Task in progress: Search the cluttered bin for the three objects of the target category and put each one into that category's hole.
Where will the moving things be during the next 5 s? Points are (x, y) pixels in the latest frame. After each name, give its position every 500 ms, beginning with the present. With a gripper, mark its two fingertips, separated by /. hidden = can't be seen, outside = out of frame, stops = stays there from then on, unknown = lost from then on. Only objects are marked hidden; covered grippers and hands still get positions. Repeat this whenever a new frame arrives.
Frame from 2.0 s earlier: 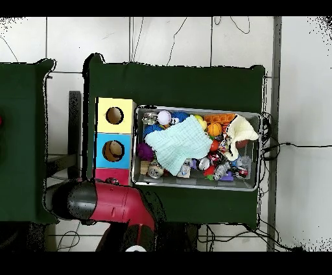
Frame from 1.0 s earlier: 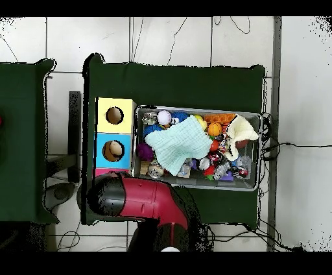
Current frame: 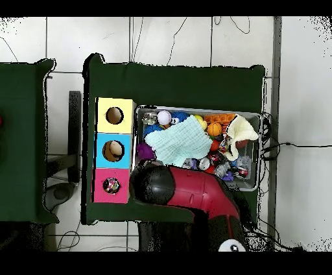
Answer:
mint green cloth: (178, 144) (178, 144) (178, 144) (178, 144) (178, 144) (178, 144) (178, 144) (179, 142) (179, 142) (183, 144) (186, 147)
gripper: (157, 168)/(157, 168) (167, 165)/(167, 165) (157, 163)/(168, 165) (158, 162)/(169, 164) (167, 159)/(178, 159) (163, 154)/(173, 154) (156, 157)/(166, 156) (160, 151)/(166, 151) (165, 150)/(165, 150) (175, 161)/(175, 161) (184, 166)/(184, 166)

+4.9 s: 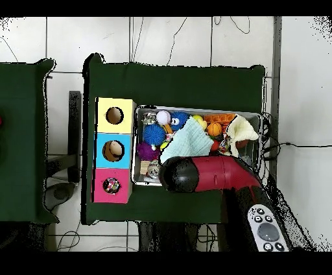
mint green cloth: (185, 146) (187, 150) (190, 159) (212, 168) (234, 171) (233, 167) (223, 166) (222, 165) (222, 166) stops
green spiky rubber toy: hidden hidden hidden hidden (230, 186) (228, 183) (218, 181) (211, 181) (210, 183) (211, 184) (212, 178)
gripper: (182, 166)/(182, 166) (189, 164)/(189, 164) (194, 173)/(194, 173) (216, 181)/(216, 181) (245, 186)/(245, 186) (246, 182)/(246, 182) (233, 180)/(233, 180) (220, 176)/(220, 176) (215, 182)/(215, 182) (220, 184)/(220, 184) (223, 176)/(223, 176)

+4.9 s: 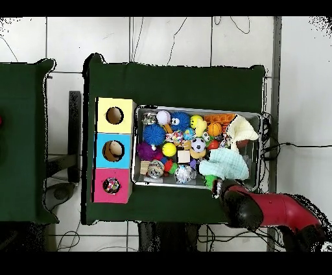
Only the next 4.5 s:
green spiky rubber toy: (213, 180) (210, 173) (209, 170) (209, 171) (209, 171) (209, 172) hidden hidden hidden hidden
gripper: (223, 177)/(223, 177) (218, 167)/(218, 167) (214, 164)/(214, 164) (211, 161)/(219, 160) (208, 157)/(218, 156) (209, 152)/(218, 150) (191, 141)/(202, 138) (171, 138)/(181, 134) (171, 137)/(181, 133) (173, 141)/(182, 138)

